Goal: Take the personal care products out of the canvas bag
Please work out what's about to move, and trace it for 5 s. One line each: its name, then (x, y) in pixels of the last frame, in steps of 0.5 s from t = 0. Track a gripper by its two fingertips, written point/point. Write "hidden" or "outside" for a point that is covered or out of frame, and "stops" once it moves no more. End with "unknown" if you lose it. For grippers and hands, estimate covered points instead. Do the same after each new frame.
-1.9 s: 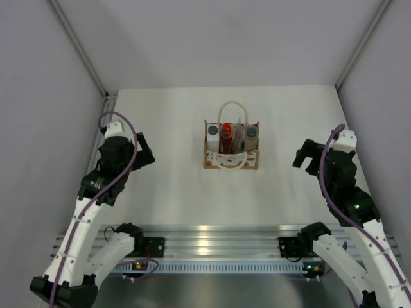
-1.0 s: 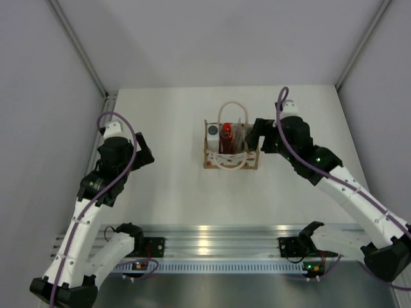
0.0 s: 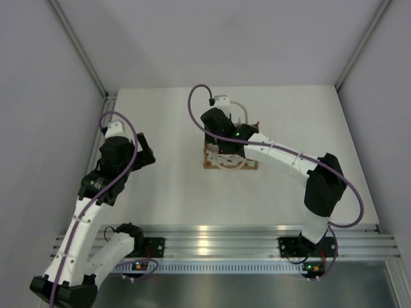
white bottle with dark cap: (213, 141) (213, 141) (213, 141) hidden hidden hidden hidden hidden hidden (214, 134) (212, 126)
right gripper: (207, 141)/(221, 142) (206, 141)/(220, 141) (205, 141)/(220, 141) (205, 141)/(220, 142) (205, 143)/(220, 144) (206, 144)/(220, 144) (206, 144)/(220, 144) (207, 143)/(220, 143) (206, 140)/(220, 140) (206, 135)/(220, 135) (203, 129)/(217, 128)

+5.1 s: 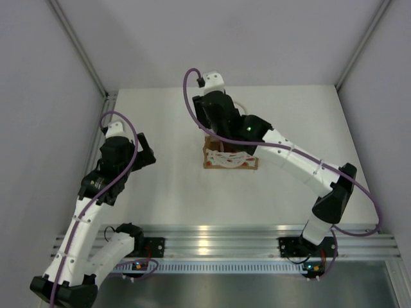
white bottle with dark cap: (211, 123) (193, 135) (187, 156) (179, 159) stops
left gripper: (127, 137)/(141, 133) (125, 137)/(139, 134) (116, 140)/(130, 135) (116, 140)/(130, 135) (116, 140)/(130, 135) (117, 139)/(131, 134) (133, 127)/(147, 123) (194, 114)/(207, 112) (199, 126)/(209, 126) (201, 134)/(209, 136) (203, 139)/(208, 140)
right gripper: (202, 127)/(216, 126) (189, 139)/(200, 133) (179, 157)/(192, 152) (173, 160)/(185, 155) (169, 158)/(183, 154) (174, 153)/(188, 149) (217, 138)/(232, 138) (246, 148)/(261, 148) (241, 147)/(255, 148) (226, 137)/(239, 137) (219, 137)/(234, 137)

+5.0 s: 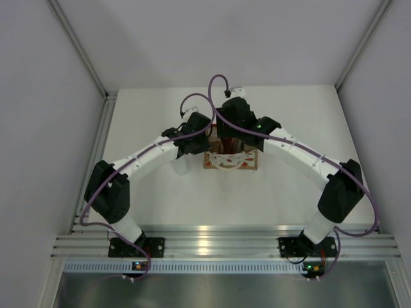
red bottle: (226, 140) (226, 140) (225, 140) (225, 141) (225, 141) (225, 138) (226, 133) (234, 123) (281, 116) (279, 132) (277, 125)
right gripper: (220, 137)/(234, 137) (216, 138)/(233, 139) (216, 139)/(232, 140) (218, 139)/(232, 140) (219, 139)/(231, 140) (219, 136)/(232, 136) (219, 127)/(232, 129) (228, 117)/(241, 117) (277, 107)/(291, 109) (275, 126)/(288, 128) (272, 122)/(285, 124)

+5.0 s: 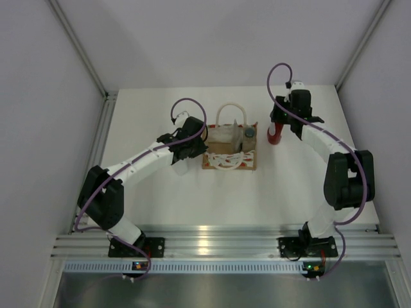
pale squeeze tube: (236, 138) (236, 138) (236, 138) (236, 138) (236, 138) (236, 138) (235, 138) (233, 138) (232, 137) (241, 130) (282, 113)
right gripper: (272, 121)/(284, 124) (269, 112)/(286, 116) (270, 108)/(287, 112) (246, 125)/(260, 126) (238, 131)/(250, 130) (231, 136)/(242, 134) (232, 134)/(240, 133) (232, 135)/(237, 133) (232, 134)/(237, 134) (241, 126)/(246, 127) (287, 105)/(292, 111)

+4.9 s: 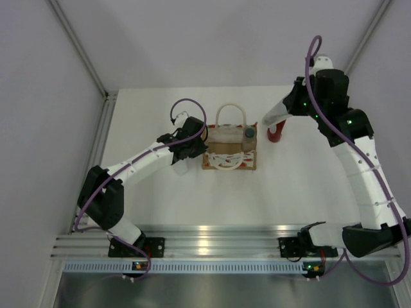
pale squeeze tube: (279, 111) (296, 122) (300, 129) stops
right gripper: (284, 103)/(288, 110) (299, 112)/(304, 116) (302, 118)/(308, 119) (295, 118)/(307, 121) (288, 112)/(304, 116) (260, 123)/(274, 125) (245, 134)/(259, 134) (242, 137)/(257, 137) (241, 139)/(256, 139) (239, 142)/(254, 142) (238, 143)/(253, 143)

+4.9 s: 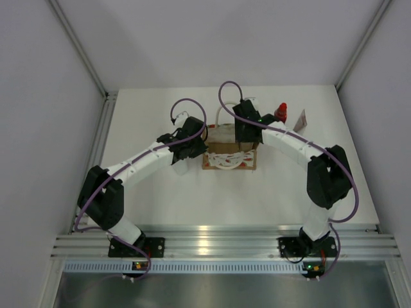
clear bottle with dark cap: (247, 144) (247, 144) (247, 143) (249, 137) (257, 126) (276, 127) (290, 149) (285, 157) stops
left gripper: (202, 143)/(205, 144) (202, 143)/(205, 144) (202, 143)/(205, 144) (201, 142)/(207, 142) (198, 136)/(210, 133) (195, 119)/(208, 114) (187, 100)/(199, 94) (156, 102)/(170, 98) (125, 124)/(139, 119) (108, 148)/(120, 141) (104, 160)/(116, 153)
right gripper: (238, 142)/(253, 142) (239, 144)/(253, 143) (240, 143)/(254, 142) (243, 136)/(256, 136) (255, 125)/(267, 128) (275, 126)/(287, 130) (285, 145)/(298, 147) (279, 154)/(294, 155) (276, 151)/(292, 153) (288, 150)/(304, 154) (304, 166)/(319, 171)

